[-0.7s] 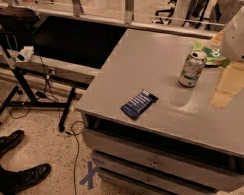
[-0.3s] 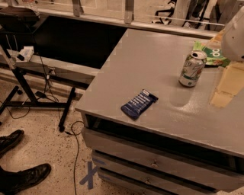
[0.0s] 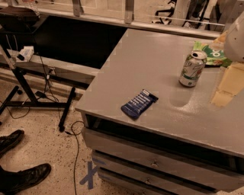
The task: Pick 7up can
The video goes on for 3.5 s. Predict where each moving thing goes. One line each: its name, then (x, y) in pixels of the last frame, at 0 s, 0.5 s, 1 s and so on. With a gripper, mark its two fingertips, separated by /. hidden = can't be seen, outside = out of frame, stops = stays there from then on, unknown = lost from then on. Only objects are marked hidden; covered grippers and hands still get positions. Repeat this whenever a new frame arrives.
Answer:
7up can: (193, 69) (193, 69) (193, 69) (193, 69) (193, 69) (191, 70) (184, 66) (180, 61)
robot gripper: (217, 107)/(210, 46) (213, 100)/(218, 47) (207, 93)/(218, 48) (199, 86)/(214, 51) (191, 80)/(210, 53) (181, 75)/(192, 60) (174, 68)/(184, 58) (170, 62)/(179, 53)

